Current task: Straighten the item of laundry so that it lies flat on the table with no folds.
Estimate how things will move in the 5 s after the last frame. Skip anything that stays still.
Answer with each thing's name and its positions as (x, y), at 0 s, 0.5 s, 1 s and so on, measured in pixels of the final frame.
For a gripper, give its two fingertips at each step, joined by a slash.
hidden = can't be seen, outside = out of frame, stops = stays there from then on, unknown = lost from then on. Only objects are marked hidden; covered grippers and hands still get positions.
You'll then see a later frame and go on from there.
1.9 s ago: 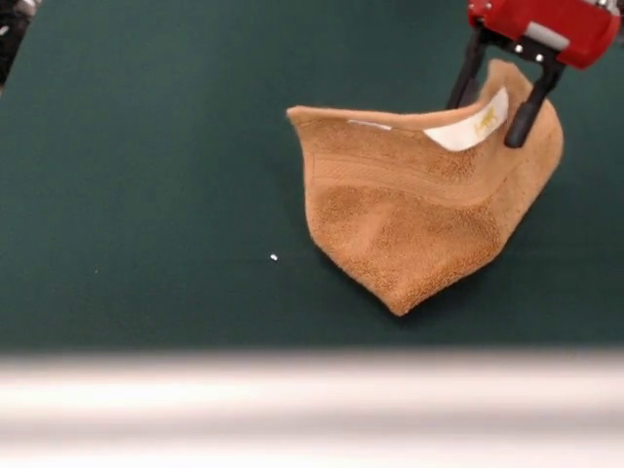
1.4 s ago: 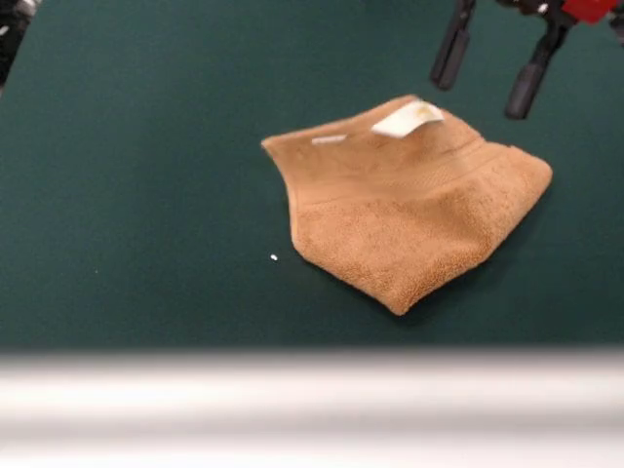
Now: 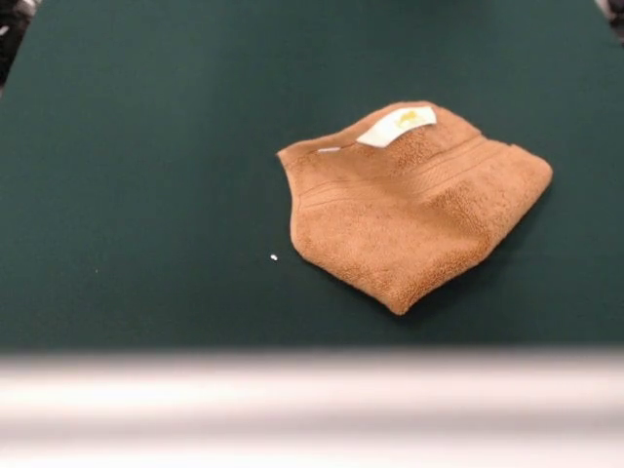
red gripper with black fingers: outside outside (548, 76)/(620, 97) (502, 95)/(601, 113) (467, 100)/(561, 115) (439, 75)/(528, 89) (422, 34)/(514, 48) (402, 43)/(491, 56) (356, 50)/(444, 64) (307, 79)/(391, 92) (325, 114)/(401, 122)

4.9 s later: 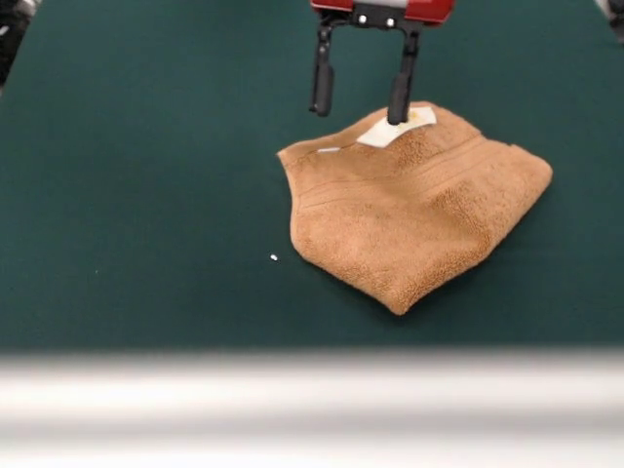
red gripper with black fingers: (320, 113)/(396, 122) (371, 122)/(446, 126) (417, 127)/(491, 128) (431, 123)/(505, 125) (440, 97)/(518, 98) (444, 65)/(524, 66) (430, 54)/(508, 55) (409, 51)/(483, 53) (373, 55)/(444, 59) (332, 61)/(399, 67) (327, 82)/(391, 88)

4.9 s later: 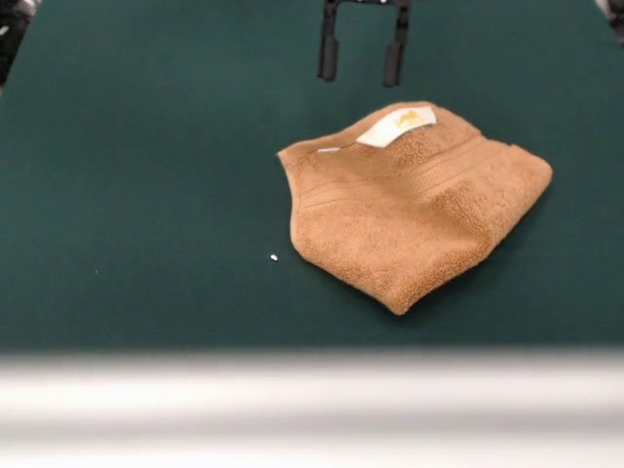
red gripper with black fingers: (327, 79)/(391, 85) (327, 89)/(390, 96) (331, 100)/(390, 106) (342, 106)/(398, 111) (348, 99)/(408, 105) (386, 65)/(459, 74) (414, 47)/(496, 58) (419, 37)/(506, 50) (435, 34)/(527, 50) (429, 95)/(508, 109) (431, 134)/(470, 141)

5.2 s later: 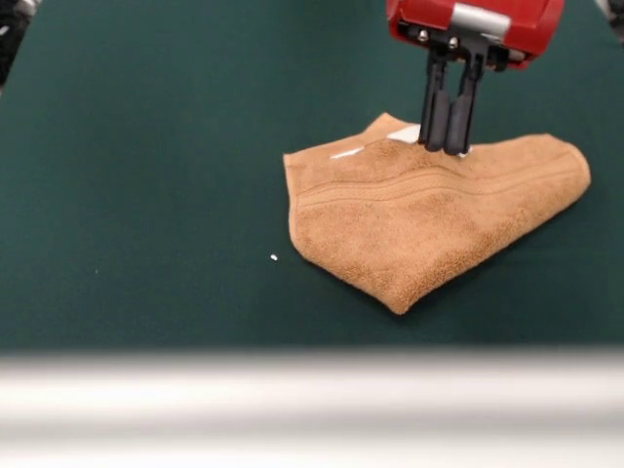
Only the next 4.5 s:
red gripper with black fingers: (432, 149)/(454, 153) (415, 178)/(437, 182) (368, 190)/(386, 194) (360, 151)/(376, 155) (402, 116)/(418, 119) (443, 119)/(461, 121) (472, 136)/(491, 138) (482, 155)/(500, 157) (462, 173)/(479, 175) (447, 184)/(463, 186)

